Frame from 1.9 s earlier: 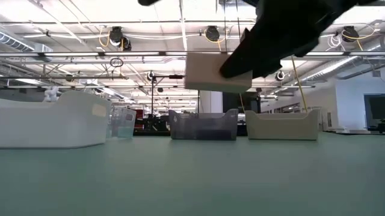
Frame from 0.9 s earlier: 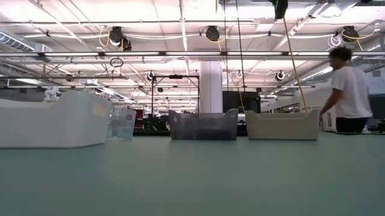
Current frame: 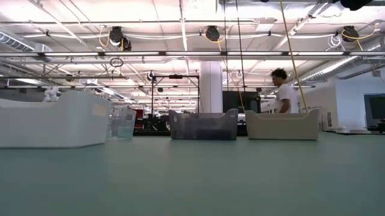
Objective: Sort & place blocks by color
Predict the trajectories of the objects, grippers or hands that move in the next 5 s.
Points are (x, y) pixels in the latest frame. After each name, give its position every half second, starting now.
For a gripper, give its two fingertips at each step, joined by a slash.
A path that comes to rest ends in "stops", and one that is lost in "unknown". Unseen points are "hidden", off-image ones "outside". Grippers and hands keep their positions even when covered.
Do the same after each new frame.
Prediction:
tan wooden block: hidden hidden hidden hidden (108, 37) (68, 68) hidden hidden hidden hidden hidden
robot's left gripper: outside outside outside outside (167, 15)/(170, 5) (77, 79)/(82, 75) (58, 104)/(72, 98) (48, 91)/(61, 77) (76, 51)/(79, 31) (80, 28)/(77, 5) (104, 32)/(96, 7)
robot's right gripper: outside outside outside outside/(226, 6) (239, 16)/(245, 25) (243, 38)/(250, 44) (244, 46)/(252, 51) (245, 47)/(252, 51) (252, 66)/(261, 69) (257, 75)/(266, 81) (263, 84)/(271, 90)

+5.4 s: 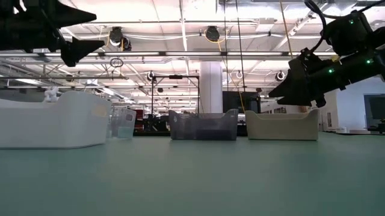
robot's left gripper: (105, 43)/(97, 17) (105, 51)/(98, 27) stops
robot's right gripper: (269, 95)/(278, 101) (273, 99)/(281, 105) (273, 99)/(282, 105) (275, 72)/(281, 82) (286, 40)/(290, 55) (295, 27)/(296, 44) stops

